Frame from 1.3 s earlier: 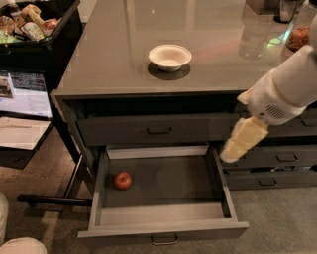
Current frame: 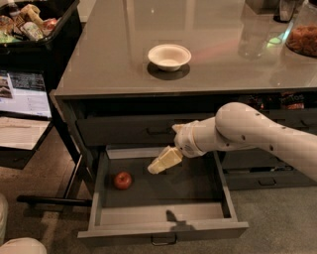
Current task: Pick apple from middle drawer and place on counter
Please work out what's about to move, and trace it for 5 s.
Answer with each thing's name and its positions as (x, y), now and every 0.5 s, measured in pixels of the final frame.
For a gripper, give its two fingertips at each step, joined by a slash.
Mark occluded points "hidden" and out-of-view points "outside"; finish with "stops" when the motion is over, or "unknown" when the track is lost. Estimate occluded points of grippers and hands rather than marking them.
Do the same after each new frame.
red apple: (123, 181) (123, 181) (123, 181) (123, 181) (122, 181) (121, 181) (119, 184) (118, 181) (117, 181) (113, 182) (111, 183)
robot gripper: (150, 171)/(173, 128) (149, 176)/(172, 133) (144, 188)/(165, 145) (124, 197)/(144, 158) (111, 202)/(130, 165) (105, 203)/(124, 168) (108, 203)/(126, 168) (110, 203)/(128, 169) (112, 195)/(126, 173) (111, 193)/(121, 175) (110, 192)/(119, 177)

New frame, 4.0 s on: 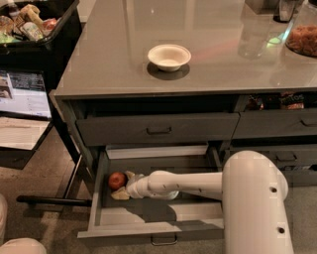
red apple: (117, 181) (113, 182) (111, 183) (111, 184) (110, 183) (110, 185) (110, 185) (110, 185) (109, 191) (109, 196) (110, 196)
robot gripper: (112, 195)/(126, 173) (111, 193)/(121, 175) (110, 192)/(119, 177) (110, 192)/(119, 177) (109, 191)/(118, 176) (105, 193)/(114, 175) (98, 202)/(110, 172) (97, 207)/(107, 172) (98, 200)/(104, 178) (99, 196)/(103, 182) (100, 194)/(105, 180)

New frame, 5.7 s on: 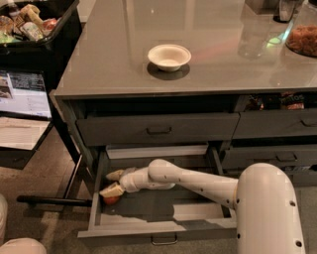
red apple: (111, 195) (111, 189) (111, 188) (111, 190) (110, 192) (117, 185) (132, 175) (151, 162) (172, 147) (179, 137) (184, 127)
robot gripper: (101, 193)/(106, 177) (109, 203)/(118, 169) (110, 206)/(119, 171) (106, 205)/(113, 177) (103, 204)/(108, 183) (110, 197)/(115, 177) (125, 187)/(129, 166) (145, 175)/(147, 153) (166, 160)/(166, 137) (173, 150)/(174, 127) (177, 141)/(178, 116)

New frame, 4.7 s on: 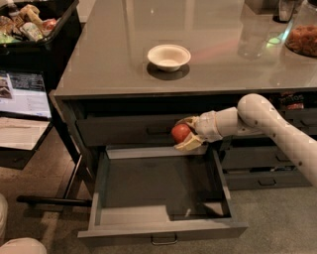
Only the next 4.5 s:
red apple: (181, 133) (185, 123) (182, 98) (182, 68) (195, 46) (207, 45) (209, 49) (207, 54) (207, 59) (206, 57)
robot gripper: (175, 147)/(176, 124) (178, 138)/(179, 112) (175, 116)/(176, 86) (174, 86)/(179, 56) (185, 61)/(193, 34) (195, 58)/(206, 35) (196, 61)/(210, 40) (194, 65)/(208, 46) (194, 70)/(209, 51) (194, 79)/(216, 48)

